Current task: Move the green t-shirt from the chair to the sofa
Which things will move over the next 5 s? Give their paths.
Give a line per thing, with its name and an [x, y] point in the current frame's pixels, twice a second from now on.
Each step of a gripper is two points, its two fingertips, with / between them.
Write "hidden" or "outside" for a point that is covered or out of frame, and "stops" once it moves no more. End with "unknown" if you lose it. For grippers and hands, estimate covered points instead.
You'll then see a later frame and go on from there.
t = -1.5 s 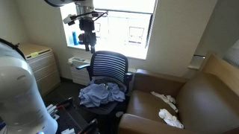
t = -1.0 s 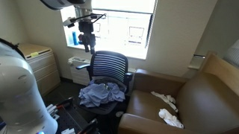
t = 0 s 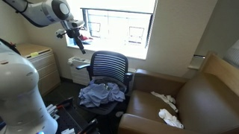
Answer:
black robot gripper: [83, 54]/[85, 53] [79, 60]/[83, 61] [76, 65]/[81, 68] [82, 69]/[84, 71] [83, 74]/[84, 76] [86, 77]/[90, 78] [91, 80]/[97, 79] [91, 80]/[97, 80] [95, 85]/[103, 84] [96, 86]/[105, 84] [97, 86]/[105, 84]

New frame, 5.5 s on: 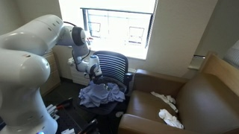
dark green t-shirt: [108, 83] [108, 83] [108, 83] [108, 78] [110, 70] [112, 67] [122, 59] [133, 50] [144, 48] [177, 54] [169, 90]
black robot gripper: [97, 85]/[104, 84] [100, 85]/[102, 84] [101, 84]/[103, 84] [108, 67]/[109, 66] [112, 47]/[113, 46] [115, 42]/[116, 41] [125, 27]/[126, 26] [143, 15]/[144, 14] [159, 12]/[160, 11] [189, 3]/[190, 3] [184, 45]/[185, 43]

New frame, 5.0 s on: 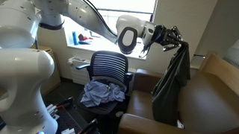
dark green t-shirt: [169, 90] [161, 107] [141, 101] [131, 93] [128, 91] [131, 93] [131, 94] [137, 99] [146, 106] [154, 114] [152, 112]
black robot gripper: [184, 45]/[185, 43] [172, 79]/[173, 78] [143, 75]/[144, 74] [133, 59]/[133, 58] [135, 52]/[136, 51] [138, 54]/[136, 49] [140, 57]/[139, 48] [146, 66]/[147, 58] [155, 79]/[158, 75] [164, 92]/[167, 91] [161, 91]/[164, 91]

